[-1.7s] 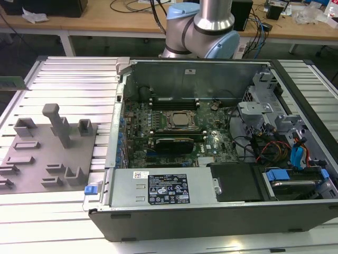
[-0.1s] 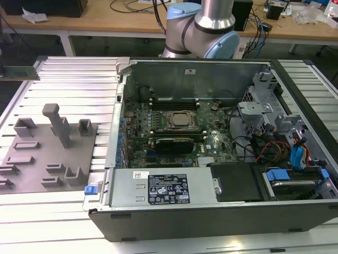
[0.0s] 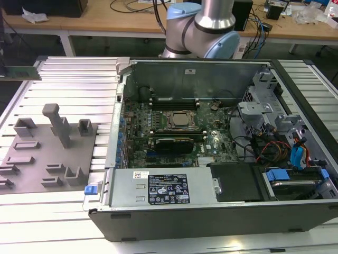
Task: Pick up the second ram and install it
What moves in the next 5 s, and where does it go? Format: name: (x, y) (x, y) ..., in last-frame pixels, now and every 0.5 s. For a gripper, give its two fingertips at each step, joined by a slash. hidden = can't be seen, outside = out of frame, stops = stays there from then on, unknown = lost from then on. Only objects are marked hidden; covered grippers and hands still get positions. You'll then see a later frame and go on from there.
green RAM stick: (0, 73) (9, 73) (22, 73) (36, 73) (47, 73) (57, 73) (70, 73) (84, 73) (97, 73) (112, 73) (126, 73)
robot gripper: (1, 74)/(2, 70) (10, 74)/(12, 70) (23, 74)/(25, 70) (37, 74)/(38, 70) (48, 74)/(49, 70) (59, 74)/(60, 70) (72, 74)/(73, 70) (85, 74)/(86, 70) (99, 74)/(100, 70) (114, 74)/(114, 70) (129, 74)/(130, 70)

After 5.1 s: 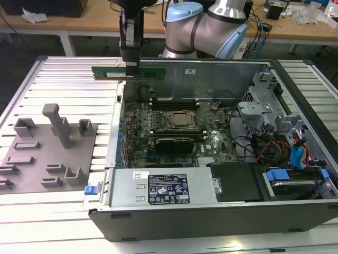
green RAM stick: (129, 74) (141, 74) (152, 74) (163, 74) (177, 74) (190, 74) (196, 74) (199, 75) (200, 78) (201, 80) (200, 83)
robot gripper: (132, 74)/(133, 70) (144, 74)/(144, 71) (156, 75)/(156, 71) (168, 75)/(167, 71) (181, 75)/(180, 71) (195, 75)/(193, 71) (201, 75)/(200, 71) (204, 77)/(203, 73) (204, 79)/(203, 76) (205, 82)/(204, 78) (205, 84)/(204, 81)

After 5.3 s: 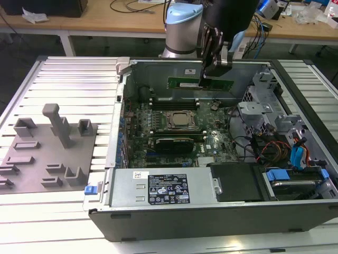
green RAM stick: (200, 84) (200, 86) (200, 88) (199, 89) (199, 90) (199, 90) (198, 91) (198, 92) stops
robot gripper: (204, 86)/(203, 82) (204, 88)/(203, 84) (203, 90)/(202, 86) (203, 91)/(202, 87) (203, 91)/(202, 88) (202, 92)/(201, 88) (202, 92)/(201, 89) (201, 93)/(200, 90) stops

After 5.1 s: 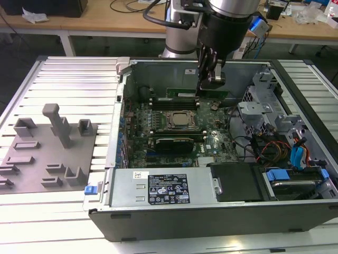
green RAM stick: (197, 94) (197, 96) (196, 98) (196, 99) (195, 99) (194, 97) (192, 95) (191, 94) (190, 95) (189, 99) (187, 103)
robot gripper: (201, 95)/(200, 92) (200, 97)/(199, 93) (200, 99)/(199, 95) (199, 100)/(198, 97) (199, 100)/(198, 96) (198, 98)/(197, 94) (195, 96)/(194, 92) (194, 95)/(193, 92) (193, 96)/(192, 93) (192, 100)/(191, 97) (191, 104)/(190, 100)

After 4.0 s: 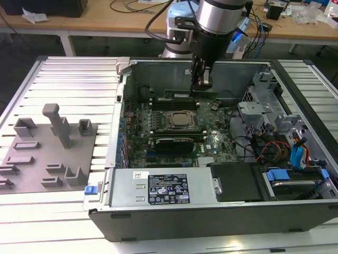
green RAM stick: (190, 95) (189, 99) (187, 103) (186, 107) (185, 110) (185, 112) (184, 115) (184, 118) (183, 121) (181, 125) (180, 128)
robot gripper: (193, 96)/(192, 93) (192, 100)/(191, 97) (191, 104)/(190, 100) (189, 108)/(188, 104) (188, 111)/(187, 108) (187, 113)/(187, 110) (187, 116)/(187, 113) (186, 119)/(186, 116) (185, 122)/(185, 119) (184, 125)/(183, 122) (182, 128)/(182, 125)

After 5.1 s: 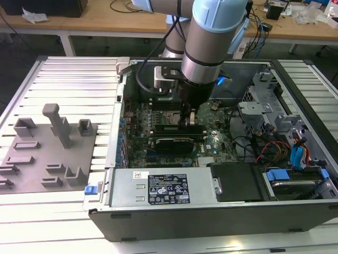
robot gripper: (182, 129)/(182, 126) (182, 129)/(182, 126) (182, 129)/(181, 127) (182, 130)/(181, 127) (182, 130)/(181, 127) (182, 130)/(181, 128) (182, 131)/(181, 128) (182, 132)/(181, 127) (183, 130)/(182, 124) (183, 125)/(182, 119) (185, 121)/(184, 116)

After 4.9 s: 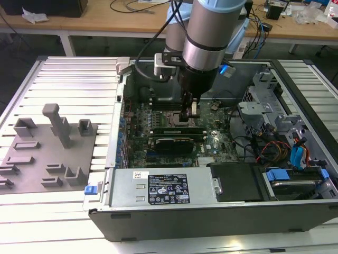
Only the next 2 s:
robot gripper: (184, 121)/(183, 115) (188, 123)/(187, 118) (193, 125)/(192, 121) (197, 127)/(196, 124) (200, 128)/(199, 125)

